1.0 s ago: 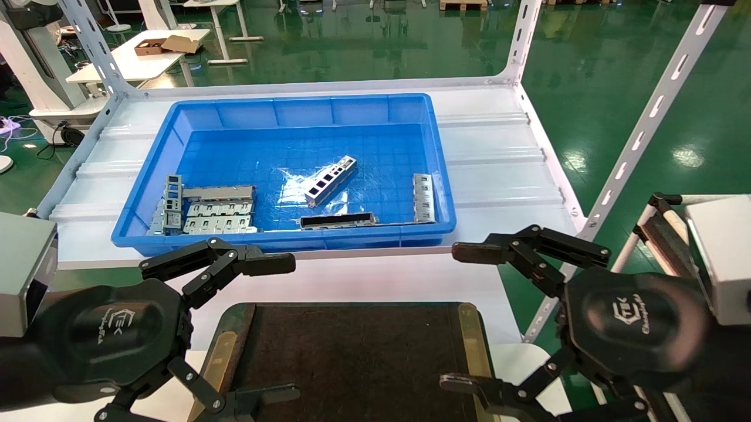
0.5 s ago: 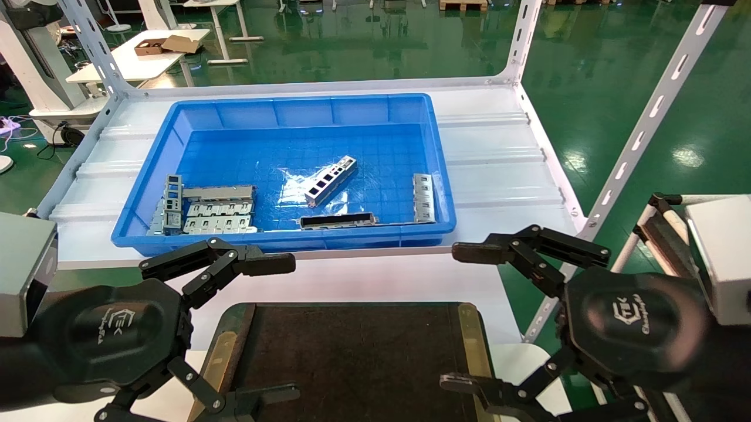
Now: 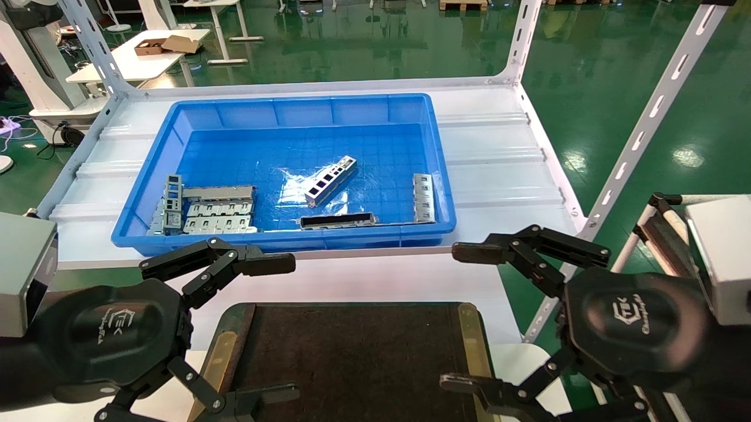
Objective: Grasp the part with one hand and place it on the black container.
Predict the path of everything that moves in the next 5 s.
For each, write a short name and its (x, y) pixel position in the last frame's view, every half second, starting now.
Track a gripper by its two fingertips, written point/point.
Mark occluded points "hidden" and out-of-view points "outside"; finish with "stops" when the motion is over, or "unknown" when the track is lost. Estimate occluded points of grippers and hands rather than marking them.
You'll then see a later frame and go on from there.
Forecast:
perforated metal bracket: (331, 181) (331, 181) (331, 181) (331, 181) (331, 181) (331, 181) (330, 181) (327, 151) (348, 238) (369, 325) (382, 387)
robot's left gripper: (287, 370)/(285, 270) (319, 280)/(300, 212) (338, 175)/(307, 136) (345, 168)/(314, 140) (340, 183)/(309, 159) (337, 188)/(310, 168) (329, 184)/(313, 173) (329, 155)/(322, 150) (348, 145)/(342, 139) (372, 273)/(369, 263) (370, 378)/(365, 371)
robot's right gripper: (490, 370)/(492, 269) (490, 370)/(492, 269) (490, 370)/(492, 269) (490, 370)/(492, 269) (490, 370)/(491, 269) (485, 361)/(487, 273) (474, 340)/(477, 287) (470, 320)/(471, 304) stops

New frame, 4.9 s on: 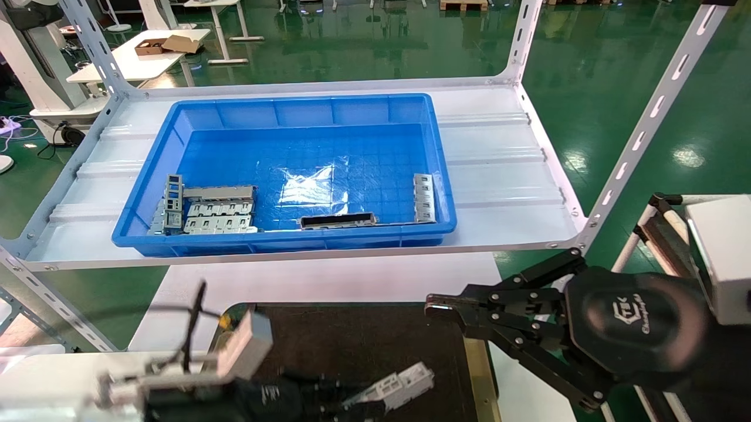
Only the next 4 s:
perforated metal bracket: (386, 394) (368, 361) (366, 343) (370, 343) (368, 348) (372, 351) stops
robot's left gripper: (371, 371)/(366, 362) (363, 362)/(356, 359) (369, 346)/(361, 346) (371, 346)/(364, 347) (368, 348)/(361, 350) (373, 344)/(363, 345) (364, 334)/(344, 333) (333, 354)/(303, 339) (308, 375)/(279, 342)
robot's right gripper: (470, 314)/(470, 309) (470, 314)/(470, 309) (470, 314)/(470, 309) (470, 314)/(470, 309) (470, 314)/(470, 309) (470, 316)/(471, 308) (472, 331)/(474, 294) (481, 355)/(483, 277) (489, 368)/(491, 269)

